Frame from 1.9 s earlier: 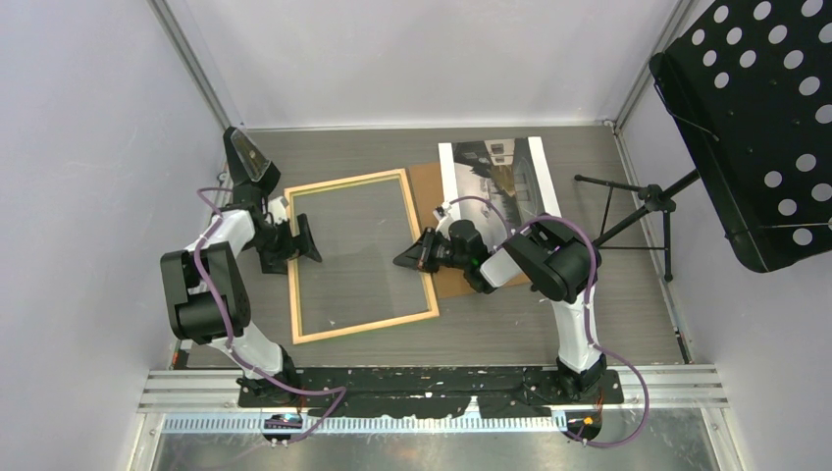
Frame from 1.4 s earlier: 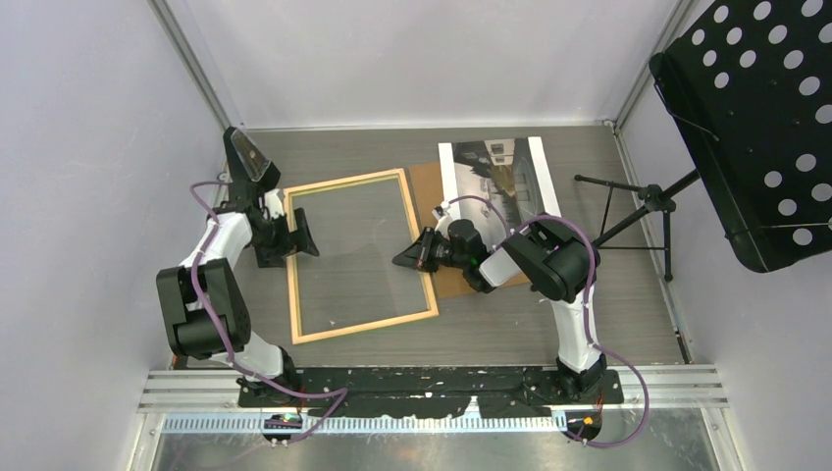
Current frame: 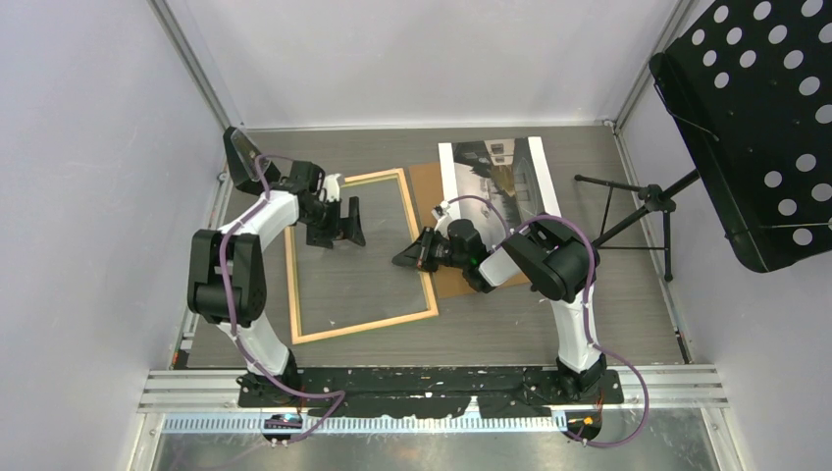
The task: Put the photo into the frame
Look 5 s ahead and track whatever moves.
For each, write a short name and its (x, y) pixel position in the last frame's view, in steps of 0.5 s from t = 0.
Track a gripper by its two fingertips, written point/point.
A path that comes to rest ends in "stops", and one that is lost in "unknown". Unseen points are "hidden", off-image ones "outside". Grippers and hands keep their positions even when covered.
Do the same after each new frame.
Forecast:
robot's left gripper: (335, 246)/(364, 243) (350, 247)/(378, 244) stops
robot's right gripper: (393, 261)/(394, 261) (393, 261)/(393, 261) (393, 261)/(393, 261) (387, 258)/(392, 260) (386, 258)/(394, 261) (389, 259)/(398, 261) (394, 257)/(405, 259) (404, 253)/(415, 254) (409, 243)/(420, 242) (417, 243)/(429, 237) (424, 241)/(438, 229)

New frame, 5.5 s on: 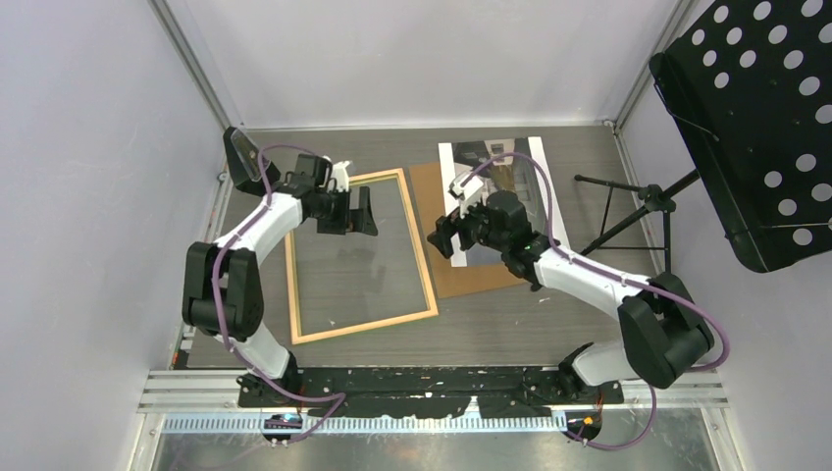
robot's left gripper: (347, 233)/(377, 232) (340, 217)/(371, 222) stops
robot's right gripper: (430, 237)/(453, 217) (461, 211)/(491, 195) (498, 187)/(534, 176) (516, 182)/(553, 177) (517, 175)/(552, 171) (525, 183)/(560, 179) (526, 190)/(559, 186) (525, 196)/(558, 193) (528, 200)/(560, 199) stops

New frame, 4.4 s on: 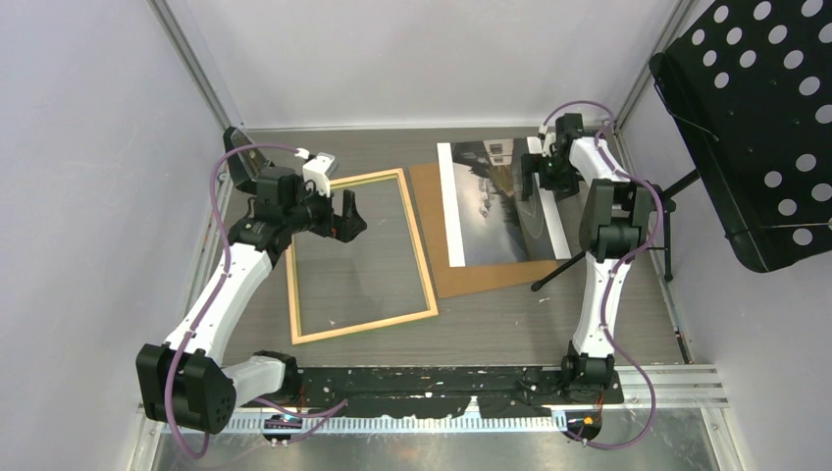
robot's left gripper: (335, 212)/(366, 224) (337, 214)/(367, 225) (376, 200)/(405, 206) (425, 199)/(452, 199) (435, 215)/(463, 208) (444, 218)/(471, 209) stops

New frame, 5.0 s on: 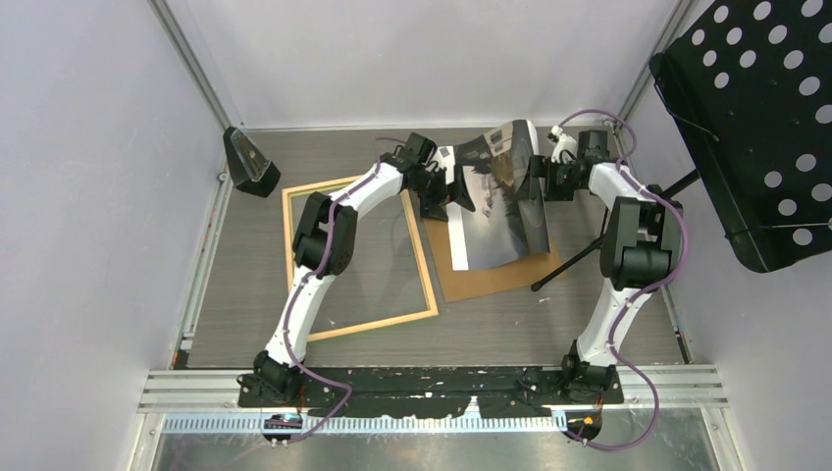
photo print with white borders: (501, 199) (502, 198) (500, 192) (496, 186) (491, 187) (481, 187) (482, 195) (486, 198) stops
robot's left gripper: (449, 221)/(475, 211) (449, 221)/(475, 211) (450, 221)/(475, 211) (450, 222)/(475, 211) (446, 226)/(471, 215) (445, 228)/(469, 216) (445, 230)/(469, 217) (444, 230)/(469, 217) (443, 231)/(467, 218) (435, 225)/(461, 214) (431, 216)/(457, 205)
robot's right gripper: (516, 197)/(540, 199) (523, 194)/(546, 198) (520, 184)/(540, 188) (518, 188)/(535, 192) (512, 183)/(528, 187) (494, 188)/(509, 190) (489, 185)/(503, 185) (497, 192)/(506, 192) (513, 197)/(515, 197) (518, 190)/(519, 190) (511, 192)/(519, 191)

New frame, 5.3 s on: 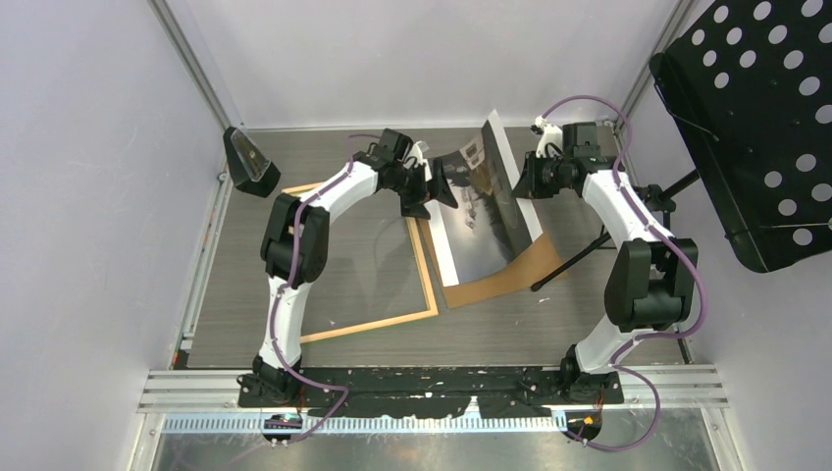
photo print with white borders: (486, 206) (484, 198) (459, 188) (434, 179) (414, 175) (406, 182) (399, 189) (395, 195) (394, 199) stops
robot's left gripper: (431, 217)/(457, 205) (434, 208)/(460, 196) (433, 166)/(456, 149) (405, 142)/(422, 115) (399, 183)/(415, 153) (393, 181)/(408, 151) (379, 192)/(393, 164) (367, 197)/(380, 173) (369, 200)/(380, 180) (373, 198)/(379, 188) (376, 191)/(377, 188)
robot's right gripper: (513, 195)/(515, 195) (516, 189)/(517, 189) (502, 160)/(503, 160) (454, 161)/(455, 161) (436, 180)/(436, 179) (421, 192)/(421, 192) (411, 205)/(412, 204) (398, 220)/(398, 220) stops

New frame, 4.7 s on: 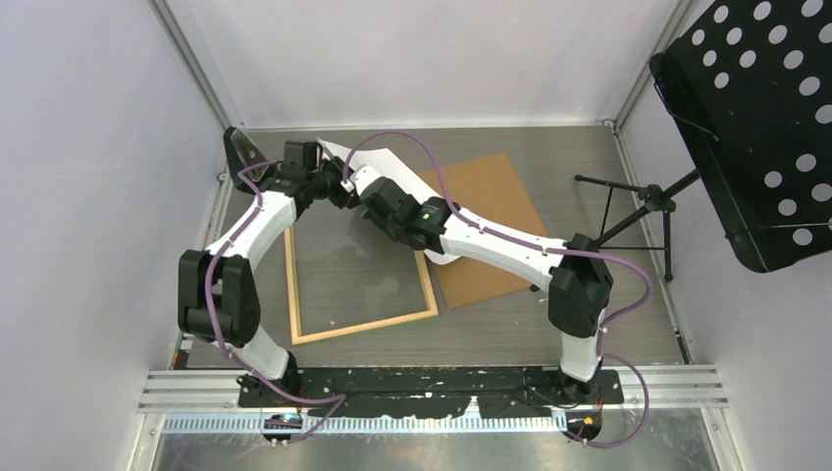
photo print with white borders: (393, 200) (387, 202) (387, 204) (386, 207) (378, 219) (368, 236) (360, 243) (357, 247) (357, 250) stops
robot's left gripper: (375, 194)/(378, 188) (376, 190)/(376, 189) (376, 189)/(376, 189) (363, 192)/(364, 192) (343, 214)/(343, 214) (316, 238)/(317, 238) (307, 242)/(307, 242) (303, 244)/(304, 244) (302, 246)/(302, 246) (307, 245)/(307, 245) (308, 248)/(309, 248)
robot's right gripper: (395, 219)/(395, 219) (391, 223)/(397, 217) (377, 237)/(401, 211) (381, 219)/(409, 192) (396, 213)/(424, 188) (397, 220)/(424, 196) (397, 223)/(423, 199) (397, 225)/(423, 200) stops

